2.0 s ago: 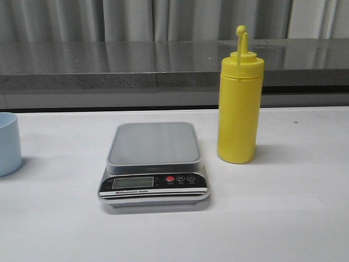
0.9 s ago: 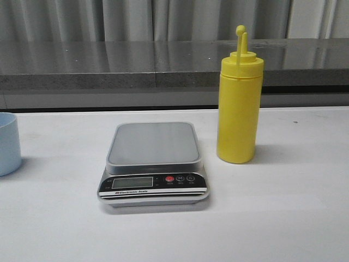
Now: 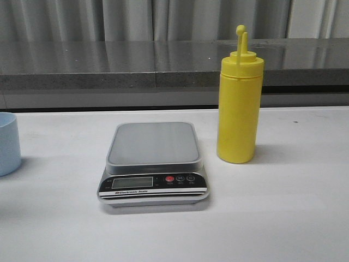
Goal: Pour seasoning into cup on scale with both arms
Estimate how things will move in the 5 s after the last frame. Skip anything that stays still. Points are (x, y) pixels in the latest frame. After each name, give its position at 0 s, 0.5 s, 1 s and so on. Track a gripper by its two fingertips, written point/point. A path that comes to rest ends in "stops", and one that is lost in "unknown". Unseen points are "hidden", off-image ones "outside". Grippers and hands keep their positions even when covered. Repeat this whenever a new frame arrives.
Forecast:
light blue cup: (1, 144) (1, 144) (1, 144) (1, 144) (2, 144) (9, 109) (53, 65) (122, 88) (145, 113) stops
robot's left gripper: outside outside outside outside outside outside (8, 46)/(10, 46) (98, 72)/(99, 72) (121, 98)/(123, 98) (122, 96)/(124, 96) (122, 95)/(125, 95)

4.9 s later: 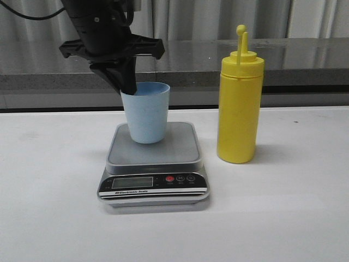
robot's left gripper: (123, 95)/(124, 95) (110, 95)/(137, 95) (103, 59)/(134, 57) outside outside outside stops

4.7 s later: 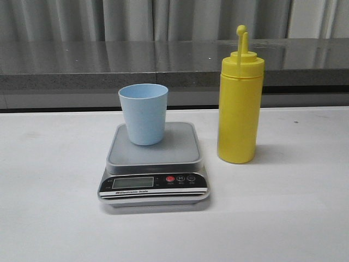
yellow squeeze bottle: (239, 105) (239, 105) (239, 105) (239, 105) (240, 105) (240, 105) (240, 105) (241, 104) (242, 88) (238, 78) (234, 68)
robot's right gripper: outside (332, 32)/outside (298, 75)/(341, 68) (263, 106)/(300, 96) (248, 111)/(284, 102) (232, 101)/(265, 94) (224, 106)/(256, 99) (227, 105)/(253, 99) (226, 91)/(252, 82) (225, 89)/(244, 66) (223, 78)/(235, 51)

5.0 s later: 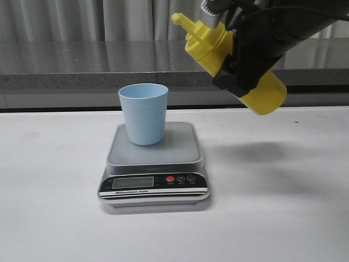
yellow squeeze bottle: (234, 68) (234, 71) (234, 74) (233, 75) (227, 69) (226, 69) (235, 64) (246, 58) (252, 58) (244, 81) (241, 102)
robot's right gripper: (223, 78)/(235, 51) (209, 89)/(213, 60) (225, 95)/(222, 66) (231, 89)/(225, 60) (224, 84)/(216, 54) (224, 83)/(216, 54) (215, 59)/(225, 30) (231, 36)/(256, 23) (237, 52)/(264, 43) (228, 86)/(253, 78) (227, 107)/(250, 99)

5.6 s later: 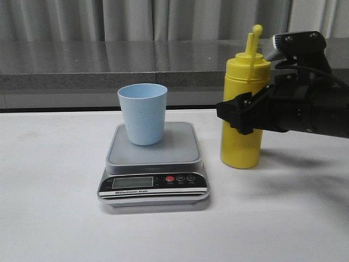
robot's right gripper: (227, 111)/(254, 103) (233, 122)/(263, 113) (282, 99)/(321, 95) outside outside stops

